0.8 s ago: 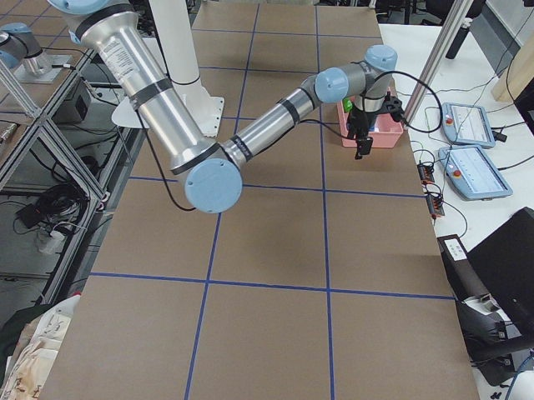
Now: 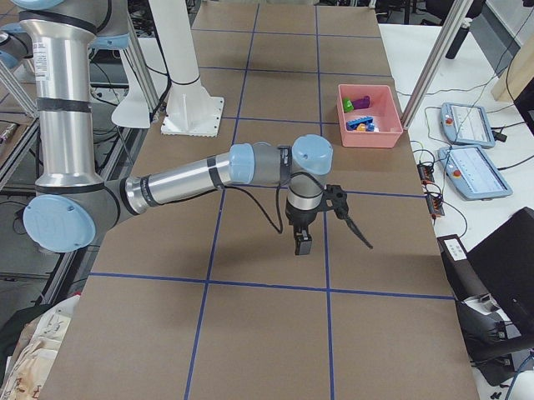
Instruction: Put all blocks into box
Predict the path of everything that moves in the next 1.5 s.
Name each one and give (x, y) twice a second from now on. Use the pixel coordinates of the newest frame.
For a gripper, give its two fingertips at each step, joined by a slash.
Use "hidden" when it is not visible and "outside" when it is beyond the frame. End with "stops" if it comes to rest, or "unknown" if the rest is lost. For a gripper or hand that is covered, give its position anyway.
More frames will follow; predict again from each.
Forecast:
robot's right gripper: (294, 225)/(300, 252) (262, 250)/(266, 279) (261, 249)/(263, 278) (262, 244)/(264, 273)

